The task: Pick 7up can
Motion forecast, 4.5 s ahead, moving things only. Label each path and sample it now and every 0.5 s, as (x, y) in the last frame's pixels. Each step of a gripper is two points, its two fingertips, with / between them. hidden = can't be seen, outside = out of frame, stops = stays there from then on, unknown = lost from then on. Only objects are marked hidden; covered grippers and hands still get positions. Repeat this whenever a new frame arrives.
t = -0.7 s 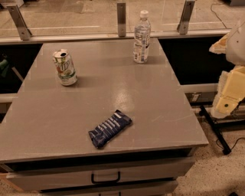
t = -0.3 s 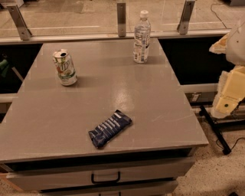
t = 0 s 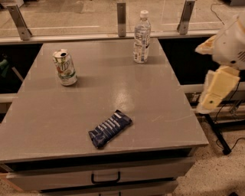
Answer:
7up can: (65, 68) (65, 68) (65, 68) (65, 68) (65, 68) (65, 68) (65, 68) (65, 68) (65, 65) (63, 61)
robot gripper: (200, 111)/(196, 50) (159, 102)/(155, 50) (135, 97)/(133, 49) (120, 94)/(121, 47) (105, 91)/(108, 46) (84, 90)/(91, 46) (68, 87)/(77, 48) (57, 81)/(67, 54) (57, 74)/(66, 55) (54, 70)/(64, 52)

